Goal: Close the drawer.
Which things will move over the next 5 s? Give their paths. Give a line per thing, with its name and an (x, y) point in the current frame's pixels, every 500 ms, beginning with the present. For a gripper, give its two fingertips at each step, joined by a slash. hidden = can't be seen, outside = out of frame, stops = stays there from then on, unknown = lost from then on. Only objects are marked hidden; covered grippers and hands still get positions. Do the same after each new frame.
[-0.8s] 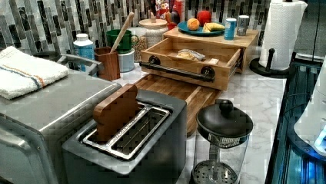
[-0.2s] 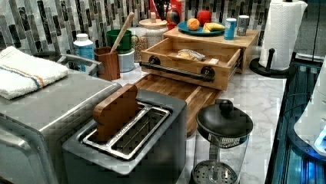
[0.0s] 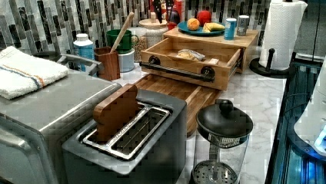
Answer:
wooden drawer with black handle: (191, 62) (191, 62) (191, 62) (191, 62) (191, 62) (191, 62) (191, 62) (192, 61) (196, 58) (201, 54) (206, 50)
black robot gripper: (160, 23)/(170, 21) (153, 28)/(175, 25) (147, 40)/(168, 35) (157, 58)/(162, 54) (158, 70)/(160, 68) (162, 84)/(164, 82) (169, 85)/(171, 83) (175, 80)/(176, 78) (179, 75)/(181, 73) (185, 70)/(186, 68) (192, 63)/(193, 61)

